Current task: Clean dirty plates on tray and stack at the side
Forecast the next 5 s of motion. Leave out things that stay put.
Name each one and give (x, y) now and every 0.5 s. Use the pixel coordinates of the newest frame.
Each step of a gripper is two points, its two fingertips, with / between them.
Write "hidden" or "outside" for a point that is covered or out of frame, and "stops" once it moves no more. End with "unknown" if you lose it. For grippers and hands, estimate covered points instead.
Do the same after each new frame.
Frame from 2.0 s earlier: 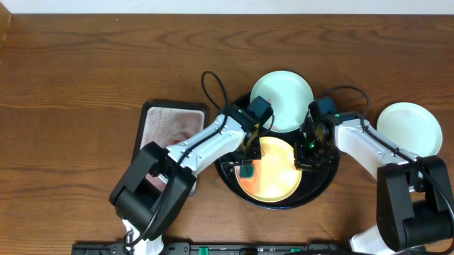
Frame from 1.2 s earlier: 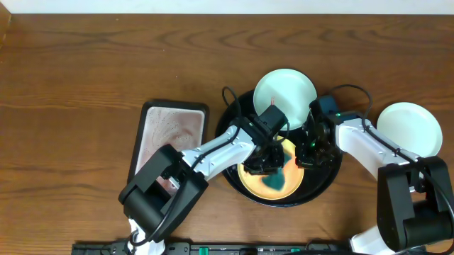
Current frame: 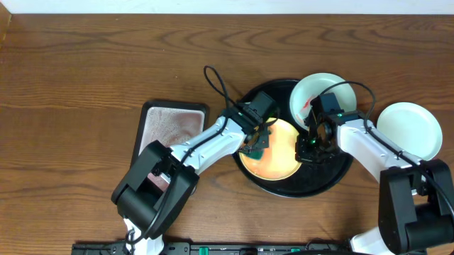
yellow plate: (270, 149) (274, 152) (274, 152) (276, 154) (276, 154) (289, 146) (296, 137) (291, 130) (288, 127) stops
mint plate with red smear: (323, 103) (319, 100) (320, 100) (316, 99) (312, 97) stops
green and yellow sponge: (256, 150) (268, 156) (264, 152) (233, 144) (187, 153) (167, 160) stops
robot's left gripper: (255, 143)/(257, 142) (286, 157)/(287, 157) (246, 141)/(247, 141) (238, 130)/(239, 130) (166, 137)/(168, 136) (153, 147)/(176, 140) (144, 139)/(173, 130) stops
robot's right gripper: (302, 160)/(302, 160) (307, 158)/(307, 158) (305, 160)/(305, 160) (309, 159)/(309, 159) (305, 154)/(305, 154) (319, 145)/(319, 145) (331, 134)/(331, 134) (326, 120)/(326, 120) (315, 124)/(315, 124) stops

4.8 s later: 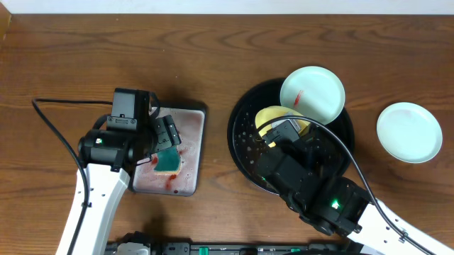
yellow plate: (285, 128) (286, 128) (288, 128) (291, 128) (294, 129) (294, 128) (289, 130) (288, 132) (312, 132) (381, 111) (393, 119)
robot's right gripper: (313, 125)/(313, 125) (313, 125)/(313, 125) (314, 125)/(314, 125) (313, 126)/(313, 126) (314, 126)/(314, 126) (314, 126)/(314, 126) (308, 126)/(308, 126) (313, 129)/(313, 129) (334, 128)/(334, 128) (429, 138)/(429, 138) (432, 142)/(441, 159)

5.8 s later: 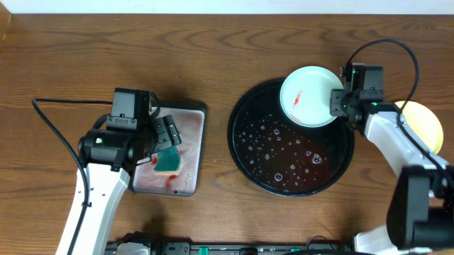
mint plate with red smear: (312, 96) (310, 109) (290, 137) (284, 145) (283, 147) stops
robot's left gripper: (144, 140)/(174, 130) (144, 140)/(174, 130) (144, 140)/(174, 130) (144, 140)/(174, 130) (141, 145)/(176, 133) (146, 150)/(179, 139) (166, 147)/(168, 147) (156, 157)/(175, 155) (169, 166)/(170, 165) (159, 157)/(174, 154) (166, 161)/(168, 160)
robot's right gripper: (335, 98)/(352, 97) (342, 109)/(342, 109) (323, 139)/(323, 139) (311, 149)/(321, 151) (311, 142)/(322, 142) (311, 145)/(322, 144) stops

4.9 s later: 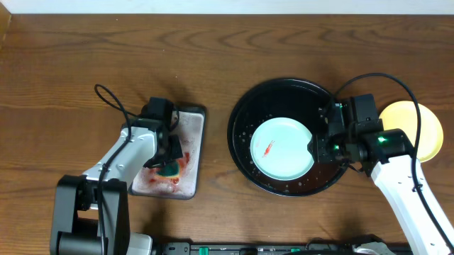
green and yellow sponge: (168, 167) (201, 150) (233, 134) (277, 154) (268, 154) (271, 147) (283, 148) (272, 150) (263, 150) (291, 159) (285, 156)
robot's left gripper: (167, 159)/(168, 159) (167, 145)/(168, 145) (228, 126)/(229, 127) (282, 148)/(284, 148) (267, 150)/(268, 150) (268, 136)/(270, 136) (294, 143)/(295, 143) (268, 144)/(269, 144) (258, 139)/(260, 139) (302, 154)/(303, 154) (271, 148)/(272, 148)
robot's right gripper: (309, 147)/(323, 146) (319, 144)/(328, 146) (312, 152)/(312, 152) stops

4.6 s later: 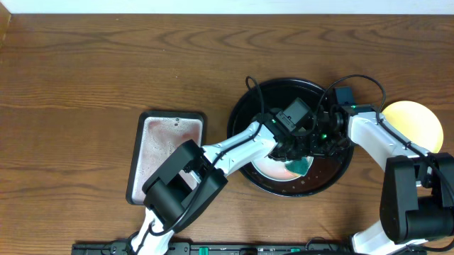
mint plate with red smear: (282, 150) (281, 150) (280, 150) (285, 152) (288, 149) (292, 142) (291, 138) (288, 134) (289, 130) (293, 128) (296, 127)
green and yellow sponge: (298, 161) (281, 154) (264, 147) (235, 144) (179, 157) (167, 173) stops
robot's left gripper: (301, 155)/(303, 155) (260, 143)/(261, 143) (251, 138)/(253, 139) (235, 123)/(237, 123) (162, 146)/(163, 146) (158, 155)/(180, 148) (153, 157)/(182, 149) stops
robot's right gripper: (312, 154)/(312, 154) (312, 154)/(312, 154) (310, 154)/(310, 154) (315, 154)/(315, 154) (321, 146)/(321, 146) (324, 136)/(324, 136) (325, 130)/(325, 130) (318, 130)/(318, 130) (317, 130)/(317, 130) (317, 130)/(317, 130) (321, 125)/(321, 125)

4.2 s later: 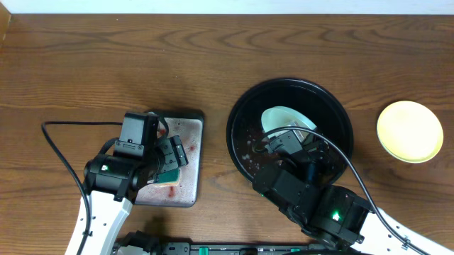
mint plate with red smear: (291, 129) (294, 128) (297, 126) (301, 125) (302, 125) (304, 125) (305, 126) (316, 130) (358, 131) (400, 131) (409, 131)
robot's right gripper: (317, 130)/(317, 130) (320, 129)/(320, 129) (321, 124)/(321, 124) (320, 124)/(320, 124) (320, 124)/(320, 124) (320, 124)/(320, 124) (322, 125)/(322, 125) (351, 121)/(351, 121) (437, 140)/(437, 140) (430, 135)/(438, 151) (334, 110)/(362, 109)

